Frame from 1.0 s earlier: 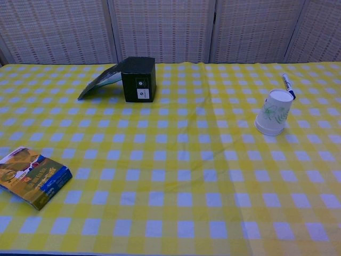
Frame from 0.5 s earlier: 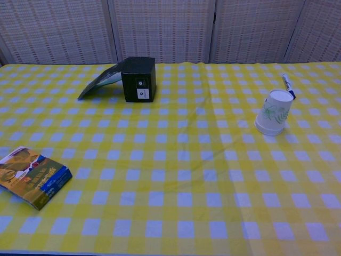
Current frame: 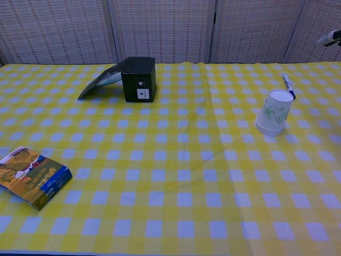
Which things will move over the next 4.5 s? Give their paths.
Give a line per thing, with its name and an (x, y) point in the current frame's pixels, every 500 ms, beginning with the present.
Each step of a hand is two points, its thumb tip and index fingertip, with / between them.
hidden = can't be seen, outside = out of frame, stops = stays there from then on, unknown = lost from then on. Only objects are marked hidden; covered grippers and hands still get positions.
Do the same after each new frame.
white paper cup with green leaf print: (274, 111) (274, 111) (275, 111) (275, 110) (276, 110) (277, 101) (267, 85) (242, 94) (228, 110) (227, 117)
five-fingered robot hand: (340, 85)/(316, 44) (303, 107)/(276, 65) (294, 110)/(273, 77) (288, 109)/(274, 91) (286, 106)/(276, 92) (287, 97)/(278, 81) (280, 80)/(270, 65) (253, 88)/(244, 73) (235, 105)/(229, 91) (235, 103)/(222, 70)

